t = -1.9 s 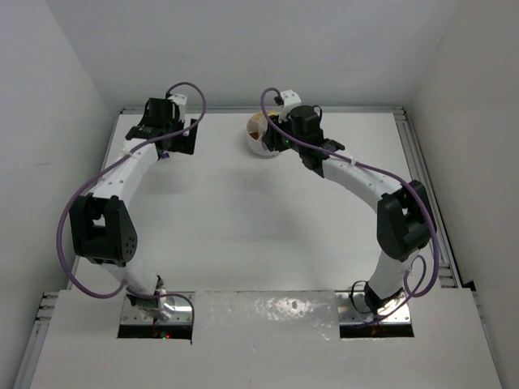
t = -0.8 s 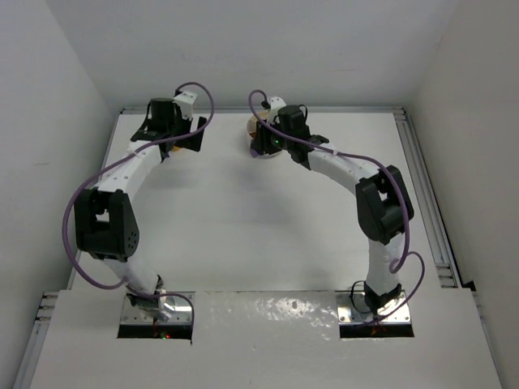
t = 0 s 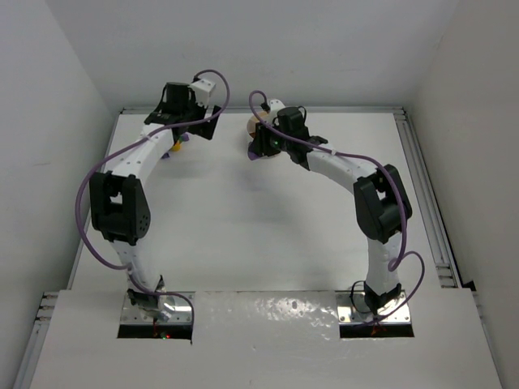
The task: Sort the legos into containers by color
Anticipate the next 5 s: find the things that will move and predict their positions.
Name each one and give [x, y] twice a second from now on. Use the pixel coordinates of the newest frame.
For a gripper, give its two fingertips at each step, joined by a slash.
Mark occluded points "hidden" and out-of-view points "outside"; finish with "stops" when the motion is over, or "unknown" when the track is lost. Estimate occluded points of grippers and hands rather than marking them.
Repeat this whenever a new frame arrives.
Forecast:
purple lego brick: [254, 154] [255, 156] [261, 128] [263, 108] [265, 116] hidden hidden [268, 125] [268, 125] hidden hidden
robot's left gripper: [189, 118]/[214, 129] [192, 120]/[217, 132] [187, 122]/[213, 133] [179, 131]/[206, 141] [171, 135]/[199, 143] [168, 135]/[196, 142] [167, 135]/[195, 142] [141, 133]/[162, 134] [125, 143]/[135, 146] [133, 146]/[145, 155] [141, 143]/[151, 152]
robot's right gripper: [251, 148]/[258, 146] [251, 150]/[258, 148] [258, 138]/[265, 136] [263, 88]/[271, 86] [264, 109]/[272, 108] [264, 117]/[271, 116] [261, 117]/[273, 114] [260, 107]/[275, 103] [255, 109]/[270, 105] [246, 121]/[261, 115] [247, 124]/[262, 118]

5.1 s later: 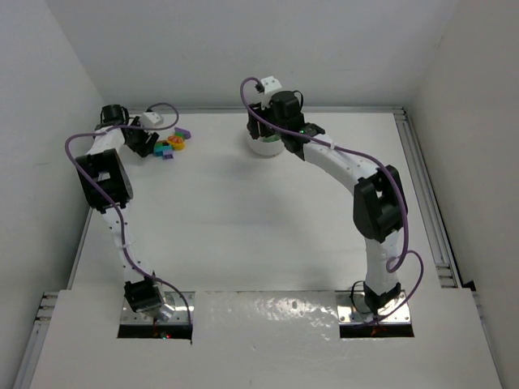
brown flat lego plate: [158, 143] [165, 146] [165, 146] [169, 148] [173, 151] [176, 154] [189, 143] [222, 141] [226, 137] [239, 127] [252, 125]
green lego brick: [158, 145] [165, 148] [165, 148] [169, 151] [173, 154] [177, 157] [189, 146] [218, 162] [205, 233] [186, 263] [172, 287]
teal and lilac lego stack: [164, 152] [173, 153] [173, 153] [176, 156] [180, 159] [184, 162] [197, 152] [226, 167] [213, 224] [192, 252] [177, 274]
robot's left gripper: [145, 142]/[154, 151] [159, 155]/[160, 157] [154, 155]/[160, 167] [152, 139]/[161, 155] [160, 143]/[166, 152] [172, 154]/[173, 156] [181, 140]/[182, 142] [215, 139]/[216, 142] [218, 140]/[219, 143] [234, 140]/[236, 143] [244, 119]/[246, 122]
robot's right gripper: [248, 125]/[264, 120] [249, 132]/[264, 126] [248, 131]/[263, 125] [248, 131]/[264, 124] [247, 134]/[262, 127] [245, 136]/[260, 128] [228, 150]/[250, 140] [235, 142]/[252, 144] [229, 147]/[243, 149] [264, 142]/[284, 145] [284, 155]/[309, 157]

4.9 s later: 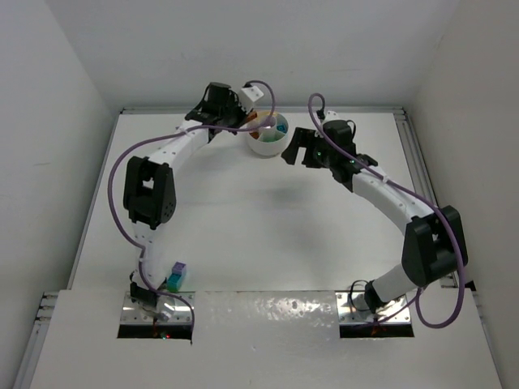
brown flat lego plate: [249, 118] [255, 131] [255, 129] [255, 127] [255, 127] [255, 128] hidden [255, 128] stops
robot's left gripper: [243, 121]/[245, 123] [239, 117]/[239, 120] [242, 116]/[242, 119] [244, 118]/[244, 121] [247, 124]/[247, 127] [248, 117]/[245, 131] [249, 108]/[248, 129] [211, 91]/[226, 119] [171, 195]/[187, 221] [166, 219]/[180, 245] [173, 243]/[181, 269]
robot's right gripper: [283, 154]/[307, 157] [287, 152]/[313, 153] [288, 159]/[314, 160] [289, 158]/[314, 159] [289, 158]/[314, 160] [289, 159]/[315, 161] [289, 160]/[314, 161] [287, 160]/[312, 161] [284, 188]/[308, 187] [275, 197]/[299, 194] [278, 199]/[303, 196]

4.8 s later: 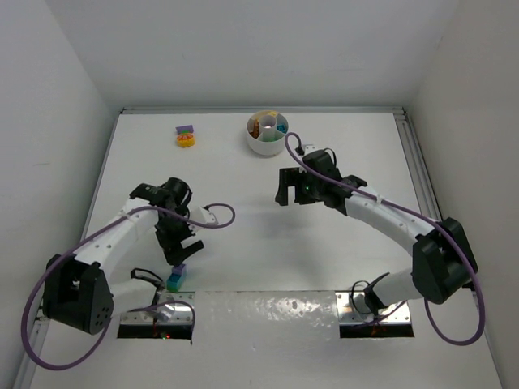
green lego brick: [172, 287] [172, 287] [172, 286] [175, 284] [177, 282] [177, 282] [177, 282] [176, 281] [170, 279] [179, 246] hidden
teal and lilac lego stack: [177, 274] [177, 274] [176, 274] [173, 271] [171, 269] [171, 269] [171, 269] [171, 269] [169, 268] [178, 235] hidden
robot's left gripper: [169, 240]/[179, 266] [176, 251]/[183, 276] [175, 254]/[184, 277] [175, 258]/[180, 267] [181, 252]/[182, 253] [172, 243]/[179, 267] [171, 243]/[167, 268] [175, 249]/[170, 271] [172, 253]/[170, 267] [175, 223]/[175, 238] [191, 163]/[202, 185]
robot's right gripper: [277, 199]/[302, 196] [282, 200]/[308, 197] [288, 200]/[315, 198] [291, 198]/[318, 195] [293, 198]/[321, 194] [294, 197]/[322, 192] [294, 196]/[322, 192] [296, 196]/[324, 191] stops

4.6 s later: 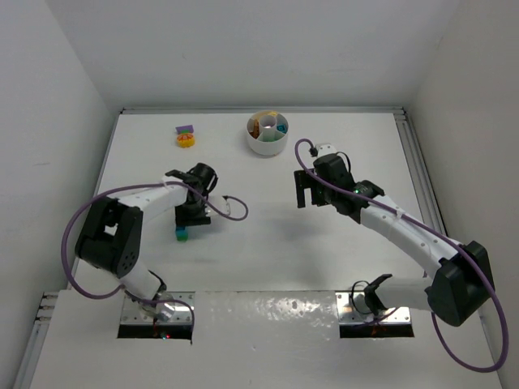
green lego brick: [182, 236] hidden hidden hidden hidden hidden hidden [240, 140] [250, 144] [250, 147] [260, 151]
teal and lilac lego stack: [181, 226] hidden hidden hidden hidden hidden hidden [230, 146] [240, 149] stops
robot's left gripper: [180, 209]/[181, 224] [191, 167]/[201, 184] [177, 180]/[173, 202] [192, 203]/[178, 226] [195, 208]/[184, 225] [193, 205]/[189, 212] [219, 142]/[220, 150] [238, 141]/[241, 148] [245, 148]/[246, 155] stops
robot's right gripper: [298, 197]/[327, 191] [298, 197]/[327, 191] [295, 197]/[323, 191] [295, 197]/[323, 192] [294, 199]/[322, 194] [294, 200]/[321, 195] [273, 180]/[280, 173] [262, 147]/[271, 133] [250, 152]/[257, 134] [246, 150]/[249, 138] [249, 151]/[251, 145]

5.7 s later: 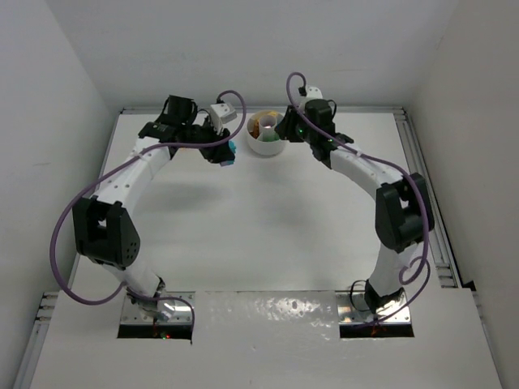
teal and lilac lego stack: [229, 153] [227, 152] [227, 152] [228, 153] [233, 156] [240, 152] [242, 148] [242, 145] [242, 144] stops
robot's left gripper: [231, 150]/[235, 156] [227, 148]/[232, 153] [227, 147]/[232, 153] [228, 148]/[233, 154] [237, 157]/[237, 165] [245, 149]/[245, 157] [247, 146]/[247, 154] [248, 143]/[248, 150] [246, 140]/[246, 158] [239, 141]/[240, 152] [242, 142]/[243, 151]
robot's right gripper: [277, 129]/[285, 129] [274, 128]/[282, 129] [271, 131]/[279, 132] [262, 132]/[281, 131] [258, 143]/[264, 128] [246, 168]/[251, 152] [241, 162]/[244, 147] [241, 158]/[242, 151] [240, 156]/[241, 149] stops

